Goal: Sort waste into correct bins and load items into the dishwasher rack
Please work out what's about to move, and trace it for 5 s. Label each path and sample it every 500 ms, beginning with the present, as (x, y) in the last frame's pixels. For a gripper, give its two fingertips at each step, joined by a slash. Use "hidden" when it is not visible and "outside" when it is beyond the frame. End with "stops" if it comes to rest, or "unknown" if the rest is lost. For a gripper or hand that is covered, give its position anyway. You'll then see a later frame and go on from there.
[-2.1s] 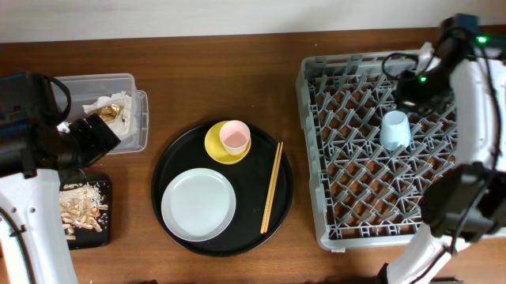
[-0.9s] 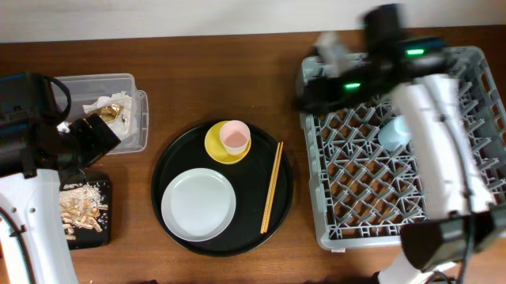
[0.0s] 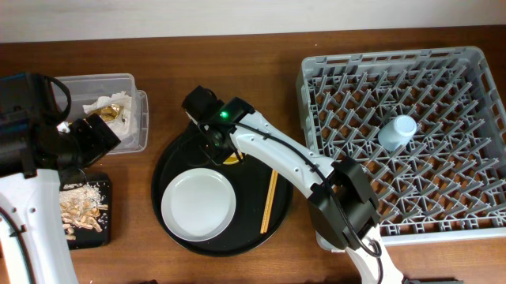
pink cup: hidden (291, 80) (387, 75) (378, 75) (369, 76) (377, 77) (385, 90) stops
robot's right gripper: (222, 148)/(222, 147) (283, 75)/(283, 75) (392, 66)/(392, 66) (386, 66)/(386, 66) (381, 69)/(381, 69) (392, 80)/(392, 80) (428, 61)/(433, 66) (388, 69)/(389, 69) (392, 87)/(392, 87) (382, 69)/(386, 70) (224, 127)/(244, 111)

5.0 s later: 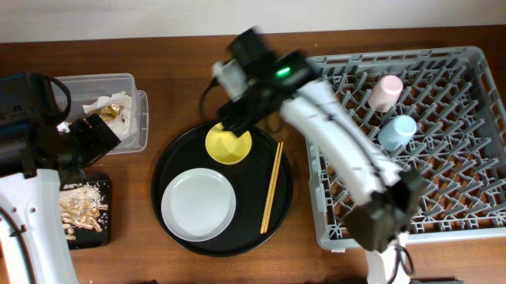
yellow bowl: (229, 142) (229, 142) (229, 142) (239, 118) (363, 81) (379, 106) (395, 132) (397, 151) (403, 152) (414, 174) (412, 174)
robot's right gripper: (224, 127)/(244, 111) (201, 155)/(212, 147) (208, 157)/(211, 155) (226, 120)/(227, 120) (339, 73)/(339, 72) (401, 128)/(402, 128) (420, 129)/(420, 129) (398, 138)/(398, 138) (408, 140)/(408, 140) (461, 151)/(462, 159) (455, 144)/(459, 147)

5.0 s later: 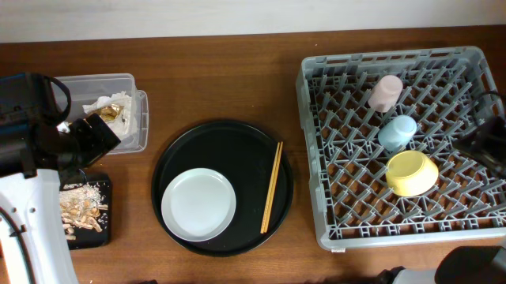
robot's right gripper: (455, 144)/(459, 147) (418, 168)/(418, 169) (447, 178)/(447, 178) (332, 145)/(360, 142) (255, 157)/(293, 161) (257, 171)/(273, 174) (254, 179)/(271, 181) (254, 183)/(270, 186) (259, 176)/(278, 178) (264, 186)/(272, 188) (254, 181)/(262, 182)

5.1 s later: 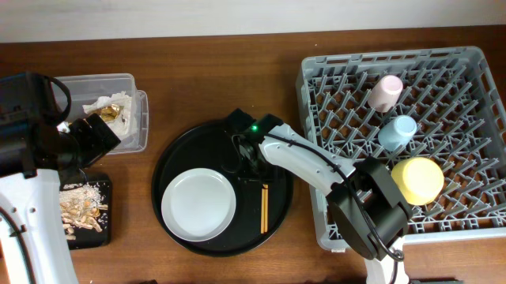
wooden chopstick: (266, 187) (266, 187) (268, 186) (264, 187) (273, 179) (277, 174) (281, 164) (286, 148) (292, 131) (339, 112) (344, 112)
robot's right gripper: (255, 181)/(264, 181) (254, 178)/(265, 178) (254, 182)/(265, 181) (258, 182)/(258, 182) (307, 116)/(307, 116) (309, 119)/(318, 120) (266, 177)/(275, 176) (271, 189)/(274, 190) (292, 144)/(293, 144) (336, 128)/(336, 128) (349, 128)/(350, 128)

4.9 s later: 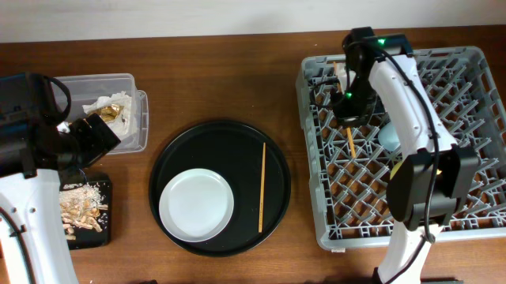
wooden chopstick: (344, 110) (342, 121) (342, 125) stops
wooden chopstick: (263, 187) (263, 187) (263, 187) (263, 187) (268, 177) (304, 144) (345, 117) (343, 123) stops
robot's right gripper: (346, 126)/(347, 126) (340, 132)/(353, 131) (273, 153)/(284, 151) (258, 184)/(267, 183) (263, 190)/(263, 190) (313, 116)/(313, 116) (342, 119)/(348, 118) (359, 117)/(374, 118) (404, 105)/(446, 122) (256, 168)/(281, 163) (229, 205)/(245, 202)

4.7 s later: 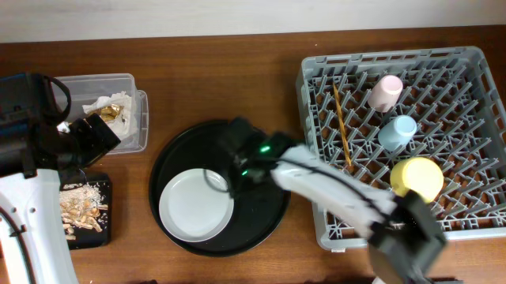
white plate: (196, 205) (196, 205) (225, 172) hidden hidden hidden (333, 91) (331, 91) (325, 87) stops
robot's right gripper: (229, 191)/(250, 185) (231, 202)/(239, 201) (246, 194)/(246, 194) (365, 84)/(365, 84) (378, 91)/(378, 91) (339, 92)/(355, 92) (401, 64)/(401, 64) (350, 88)/(350, 88) (381, 95)/(381, 95) (363, 211)/(409, 211) (359, 224)/(403, 221)

